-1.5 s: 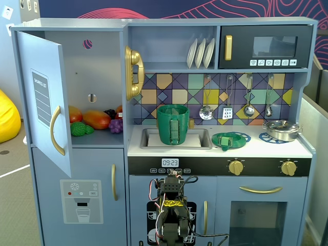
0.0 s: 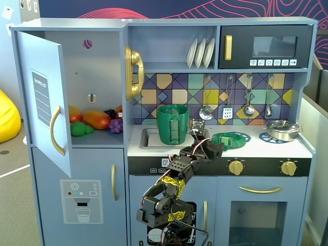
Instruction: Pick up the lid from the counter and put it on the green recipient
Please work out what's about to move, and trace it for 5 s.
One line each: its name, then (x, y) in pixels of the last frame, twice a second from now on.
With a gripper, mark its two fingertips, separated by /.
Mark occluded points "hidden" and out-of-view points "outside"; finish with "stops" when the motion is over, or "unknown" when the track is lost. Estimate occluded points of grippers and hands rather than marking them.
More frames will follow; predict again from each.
green plastic lid: (229, 140) (229, 140) (229, 140) (229, 140) (229, 140) (222, 130) (210, 112) (198, 95) (175, 96) (174, 101) (173, 105)
black robot gripper: (218, 144)/(223, 144) (219, 144)/(232, 145) (222, 143)/(237, 146) (224, 140)/(238, 142) (224, 139)/(233, 141) (217, 128)/(225, 130) (206, 112)/(214, 113) (195, 95)/(203, 96) (175, 96)/(182, 96) (174, 100)/(182, 101) (174, 104)/(182, 105)

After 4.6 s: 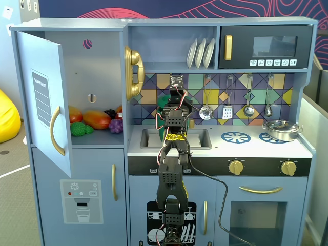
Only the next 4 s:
green plastic lid: (174, 102) (173, 106) (173, 108) stops
black robot gripper: (174, 101)/(182, 102) (174, 106)/(182, 106) (173, 108)/(183, 109) (171, 108)/(186, 108) (169, 104)/(187, 103) (168, 114)/(185, 112) (171, 155)/(181, 154) (172, 173)/(178, 173) (172, 176)/(176, 176)

